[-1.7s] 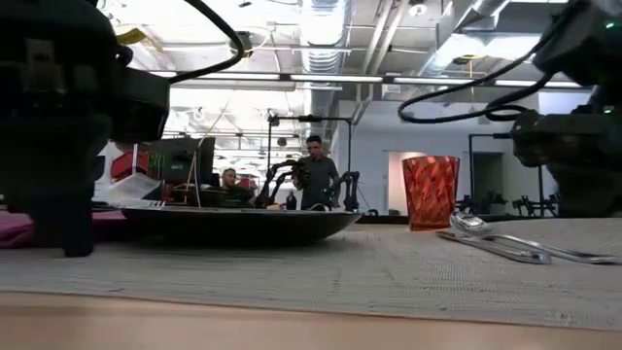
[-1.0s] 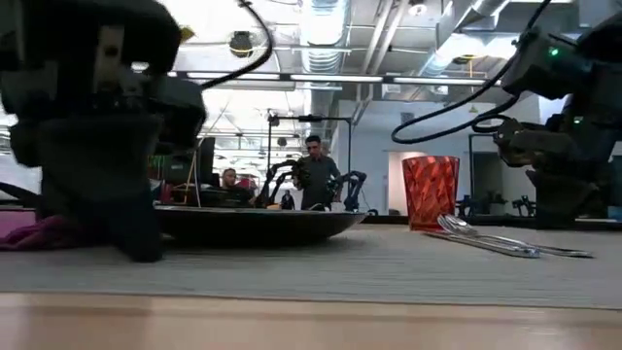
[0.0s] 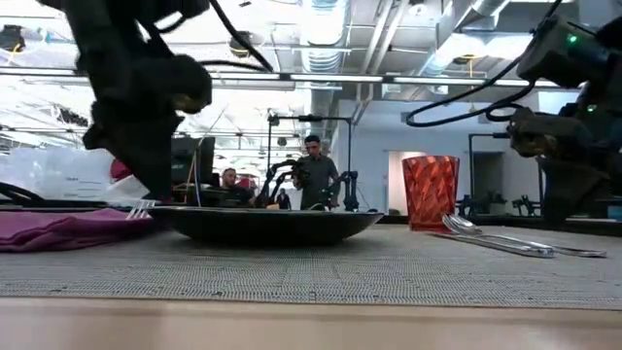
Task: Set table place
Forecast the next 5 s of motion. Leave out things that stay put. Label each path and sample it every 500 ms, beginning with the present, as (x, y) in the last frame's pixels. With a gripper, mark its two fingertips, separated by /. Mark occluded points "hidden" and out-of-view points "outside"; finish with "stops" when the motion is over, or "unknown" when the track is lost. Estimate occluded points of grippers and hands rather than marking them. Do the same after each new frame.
black plate: (265, 226) (288, 226) (297, 227) (297, 227) (297, 227) (395, 228) stops
purple cloth napkin: (74, 229) (84, 232) (87, 232) (87, 232) (87, 232) (94, 233) (94, 233) (95, 233) (99, 232) (103, 232) (103, 226)
silver fork: (141, 210) (150, 211) (154, 211) (154, 211) (154, 211) (156, 211) (156, 211) (158, 211) (167, 211) (176, 211) (180, 211)
silver spoon: (511, 239) (526, 238) (533, 238) (533, 238) (533, 238) (538, 239) stops
silver table knife: (497, 245) (520, 246) (530, 246) (530, 246) (530, 246) (542, 247) stops
left gripper: (163, 202)/(167, 200) (178, 203)/(181, 201) (181, 202)/(184, 201) (178, 201)/(181, 199) (171, 217)/(175, 215) (195, 208)/(199, 206) (136, 203)/(140, 202) (90, 201)/(94, 200) (94, 211)/(98, 210) (98, 222)/(102, 220) (129, 217)/(133, 215)

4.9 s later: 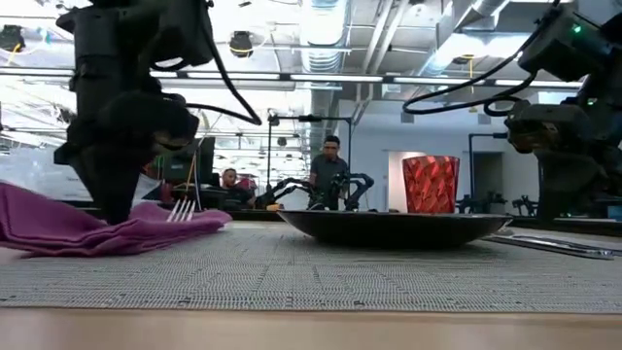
left gripper: (116, 227)/(120, 226) (182, 176)/(185, 174) (244, 142)/(247, 139) (277, 137)/(281, 134) (275, 137)/(279, 135) (275, 138)/(279, 135) (275, 138)/(279, 135) (275, 138)/(279, 135) (275, 138)/(279, 135) outside outside
right gripper: (546, 226)/(540, 225) (546, 216)/(540, 215) (532, 217)/(527, 216) (510, 230)/(506, 229) (507, 234)/(502, 233) (504, 231)/(499, 229) (486, 223)/(482, 221) (476, 218)/(472, 216) (469, 211)/(465, 208) outside outside

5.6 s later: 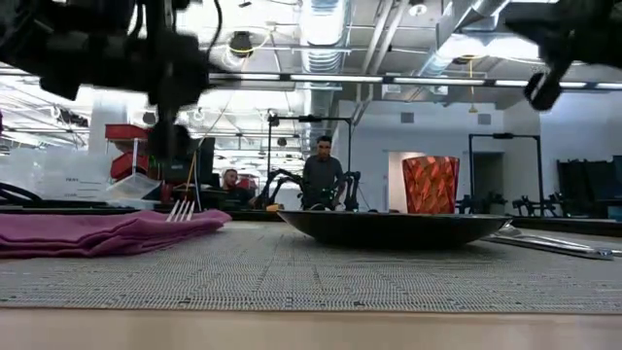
left gripper: (239, 78)/(237, 75) (180, 86)/(178, 83) (155, 14)/(152, 9) (151, 17)/(146, 10) (146, 13)/(140, 6) (139, 25)/(134, 18) (124, 101)/(125, 96) (99, 136)/(103, 129) (107, 85)/(109, 78) (130, 34)/(128, 29) (132, 41)/(130, 36)
right gripper: (505, 25)/(508, 22) (521, 60)/(524, 58) outside outside outside outside (541, 47)/(544, 44) stops

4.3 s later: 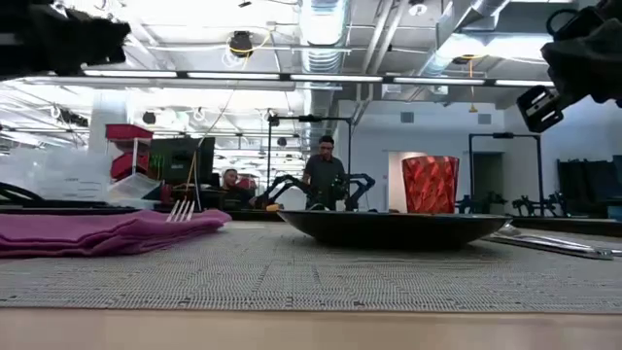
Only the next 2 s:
left gripper: (129, 31)/(127, 26) (131, 38)/(130, 33) (134, 45)/(132, 40) (134, 54)/(132, 49) (134, 55)/(132, 51)

